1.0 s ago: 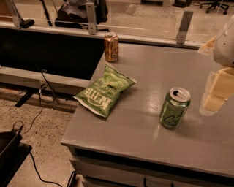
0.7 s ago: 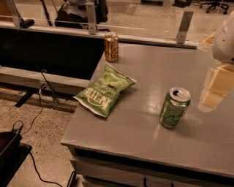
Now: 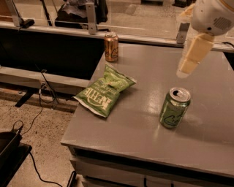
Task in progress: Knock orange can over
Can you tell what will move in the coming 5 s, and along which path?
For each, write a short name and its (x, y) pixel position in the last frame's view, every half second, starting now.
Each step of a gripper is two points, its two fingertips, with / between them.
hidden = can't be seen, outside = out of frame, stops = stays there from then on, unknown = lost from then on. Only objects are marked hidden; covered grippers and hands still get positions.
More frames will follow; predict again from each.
orange can: (112, 47) (112, 47) (112, 47) (112, 47) (112, 47) (112, 47) (112, 47) (112, 47) (112, 47) (113, 47) (117, 47)
robot gripper: (182, 75)/(179, 19) (173, 66)/(172, 14) (161, 61)/(162, 13) (138, 54)/(145, 16) (125, 53)/(138, 21) (117, 53)/(134, 25) (112, 53)/(130, 28) (107, 52)/(125, 30) (105, 50)/(120, 31) (107, 46)/(113, 36) (112, 44)/(117, 36)

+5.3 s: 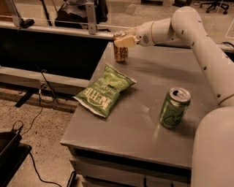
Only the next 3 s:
orange can: (121, 46) (135, 47) (148, 49) (150, 56) (148, 62) (146, 63) (148, 60)
robot gripper: (116, 43)/(120, 36) (129, 46)/(132, 37) (141, 49)/(143, 40) (142, 56)/(144, 46) (140, 64)/(142, 53) (141, 69)/(144, 49) (140, 70)/(144, 47)

